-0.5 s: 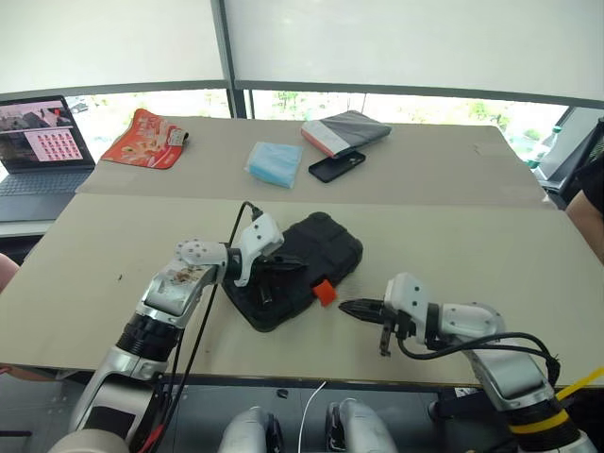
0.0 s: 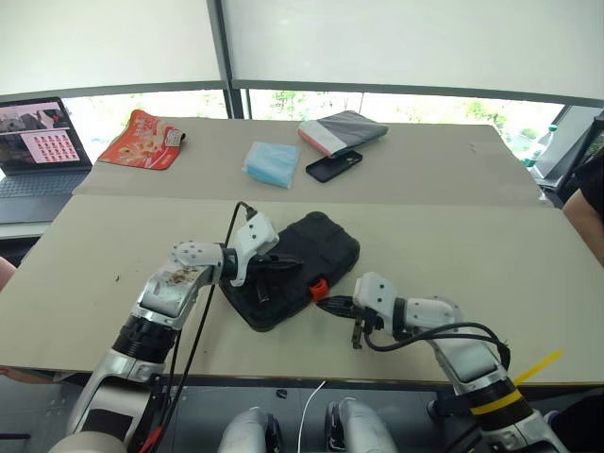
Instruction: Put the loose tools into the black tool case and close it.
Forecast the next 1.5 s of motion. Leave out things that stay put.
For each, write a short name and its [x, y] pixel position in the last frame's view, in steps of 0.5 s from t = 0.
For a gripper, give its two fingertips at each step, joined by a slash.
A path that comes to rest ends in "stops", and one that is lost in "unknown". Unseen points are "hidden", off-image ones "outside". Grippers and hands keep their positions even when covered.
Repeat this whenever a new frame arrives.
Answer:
black tool case with orange latch: [290, 271] [284, 268] [279, 268] [277, 269]
right gripper: [316, 304]/[317, 302] [312, 301]/[313, 299] [313, 293]/[314, 290] [306, 297]/[307, 294]

